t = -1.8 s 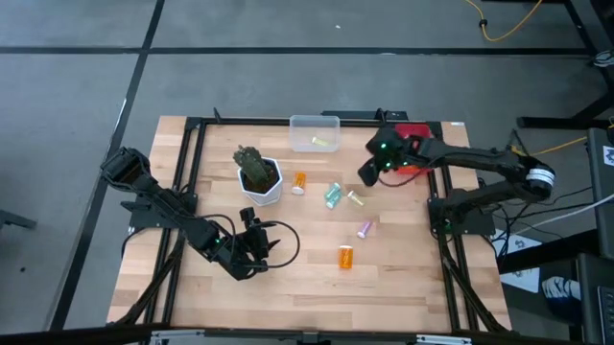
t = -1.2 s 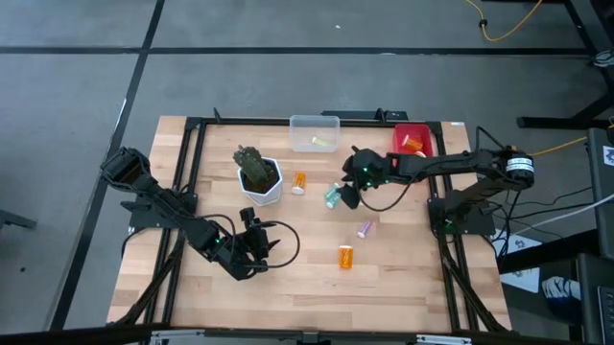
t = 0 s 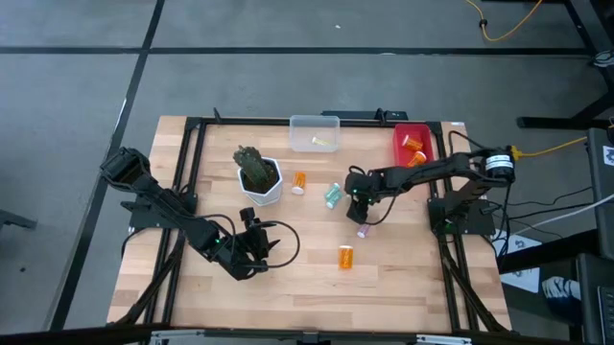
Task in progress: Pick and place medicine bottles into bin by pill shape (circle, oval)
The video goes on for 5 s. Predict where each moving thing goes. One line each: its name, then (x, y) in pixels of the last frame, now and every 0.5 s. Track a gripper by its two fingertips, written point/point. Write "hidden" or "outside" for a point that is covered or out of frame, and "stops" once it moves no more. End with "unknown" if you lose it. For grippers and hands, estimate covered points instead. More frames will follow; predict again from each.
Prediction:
robot's right gripper: (353, 206)/(357, 196) (352, 200)/(355, 195) (328, 167)/(330, 163) (316, 133)/(319, 130) (315, 129)/(318, 126) (313, 135)/(318, 130) (308, 140)/(314, 131) (301, 183)/(300, 173) (296, 179)/(299, 169) stops

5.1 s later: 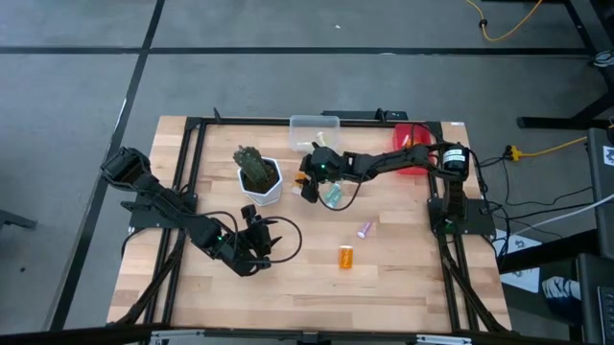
orange pill bottle with white cap: (298, 182) (298, 182) (304, 184) (331, 190) (333, 191) (333, 191) (330, 192) (328, 194) (327, 196) (325, 194) hidden
small green vial: (332, 191) (332, 191) (332, 191) (346, 192) (348, 192) hidden hidden hidden hidden (347, 193) (347, 193)
small light blue vial: (334, 200) (334, 200) (334, 200) (346, 205) stops
robot's right gripper: (296, 180)/(300, 170) (293, 182)/(297, 172) (299, 186)/(302, 176) (310, 187)/(314, 177) (338, 186)/(337, 174) (338, 191)/(332, 181) (336, 197)/(329, 187) (334, 201)/(328, 192) (333, 203)/(327, 194) (332, 203)/(327, 192) (328, 187)/(328, 176)

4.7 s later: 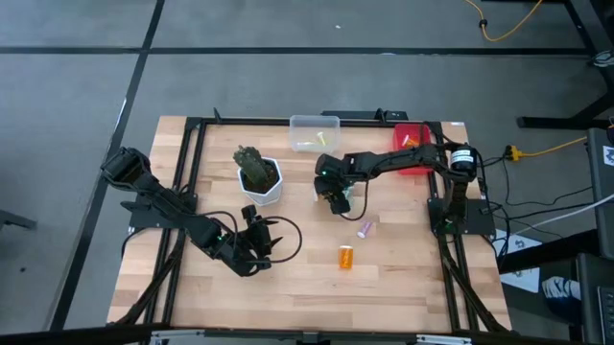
orange pill bottle with white cap: (324, 193) hidden hidden hidden hidden (411, 141) (411, 146) (410, 151) stops
robot's right gripper: (329, 200)/(326, 189) (332, 176)/(334, 164) (367, 156)/(372, 145) (404, 152)/(414, 144) (407, 150)/(418, 142) (405, 151)/(419, 143) (360, 177)/(367, 169) (353, 209)/(357, 198) (356, 240)/(360, 230) (354, 281)/(356, 270) (342, 286)/(346, 272)

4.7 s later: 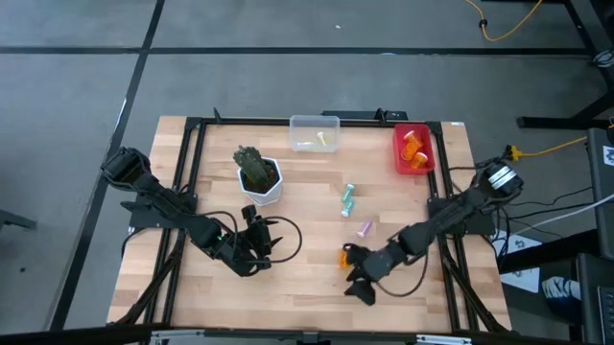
orange pill bottle with white cap: (345, 257) (345, 247) (345, 238) (345, 230) hidden hidden hidden hidden hidden hidden hidden
robot's right gripper: (345, 293)/(347, 280) (340, 277)/(345, 263) (347, 257)/(355, 244) (338, 267)/(342, 252) (341, 241)/(348, 226) (342, 234)/(349, 220) (339, 235)/(346, 221) stops

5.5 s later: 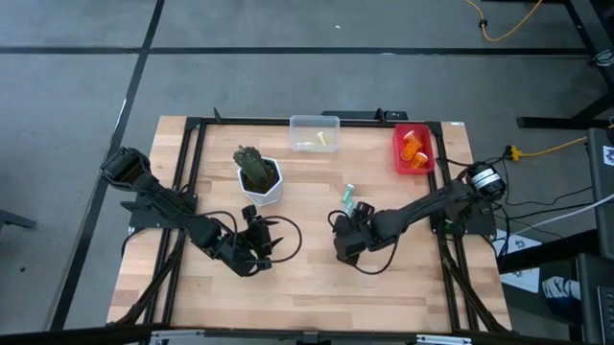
orange pill bottle with white cap: hidden hidden hidden hidden (385, 174) hidden hidden hidden (406, 143) hidden (403, 142)
robot's right gripper: (341, 240)/(349, 222) (343, 236)/(350, 218) (343, 236)/(349, 223) (354, 215)/(359, 205) (387, 175)/(396, 167) (406, 147)/(416, 141) (404, 139)/(414, 134) (405, 139)/(417, 134) (405, 139)/(420, 134) (372, 163)/(383, 155) (352, 192)/(356, 180)

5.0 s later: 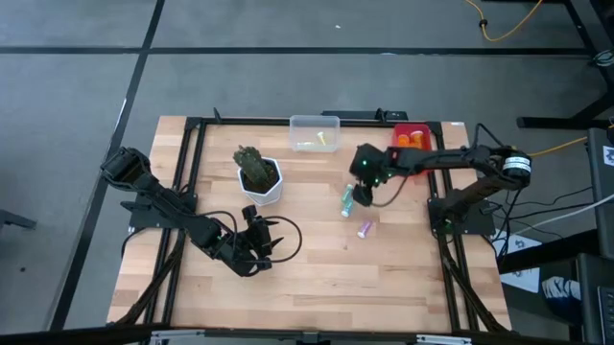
small green vial: (347, 193) (347, 193) (347, 195) (346, 196) hidden (329, 126) (325, 128) (326, 135) stops
robot's right gripper: (352, 192)/(356, 180) (344, 203)/(341, 188) (349, 202)/(346, 188) (349, 201)/(348, 189) (328, 172)/(329, 168) (324, 126)/(327, 122) (322, 128)/(326, 124) (318, 130)/(325, 123) (351, 180)/(355, 173) (359, 211)/(360, 203) (351, 211)/(352, 202)

